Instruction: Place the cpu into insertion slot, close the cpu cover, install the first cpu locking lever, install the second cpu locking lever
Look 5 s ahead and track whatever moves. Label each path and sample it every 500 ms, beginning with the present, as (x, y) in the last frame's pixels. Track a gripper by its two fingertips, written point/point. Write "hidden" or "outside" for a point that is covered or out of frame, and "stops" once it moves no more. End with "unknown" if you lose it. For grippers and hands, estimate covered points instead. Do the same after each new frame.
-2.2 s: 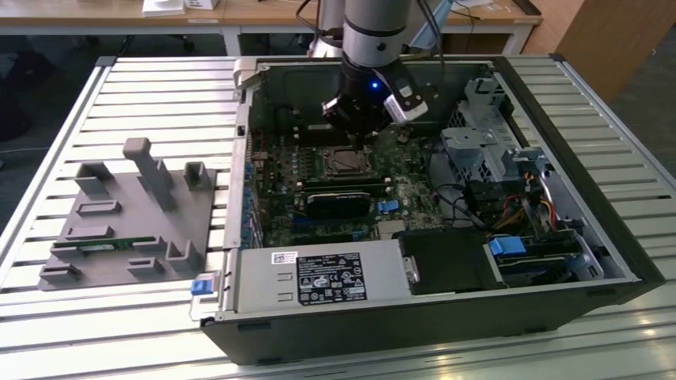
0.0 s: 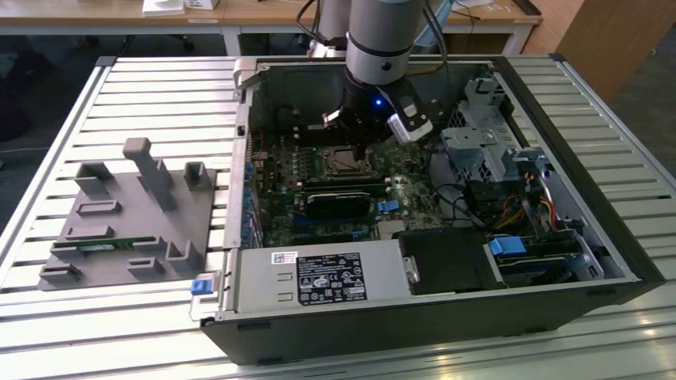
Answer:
gripper: (359, 160)/(358, 160) (359, 164)/(358, 164) (359, 166)/(358, 166) (357, 168)/(356, 168) (354, 170)/(352, 170) (345, 171)/(344, 171) (345, 174)/(344, 174) (342, 174)/(340, 175) (339, 177)/(338, 177) stops

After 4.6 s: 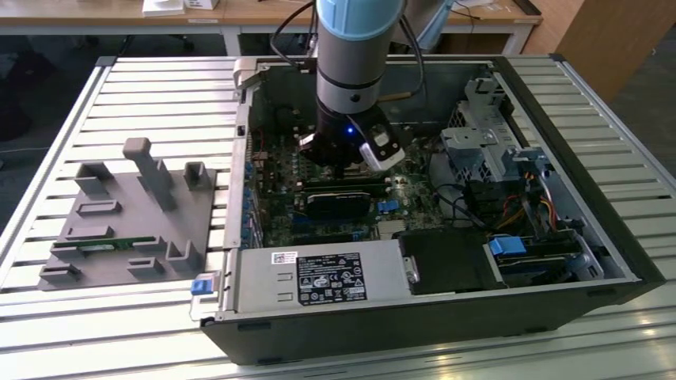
gripper: (338, 179)/(337, 179) (338, 179)/(336, 179) (336, 180)/(334, 180) (331, 181)/(330, 181) (329, 180)/(328, 181) (329, 181)/(327, 182) (327, 181)/(326, 181) stops

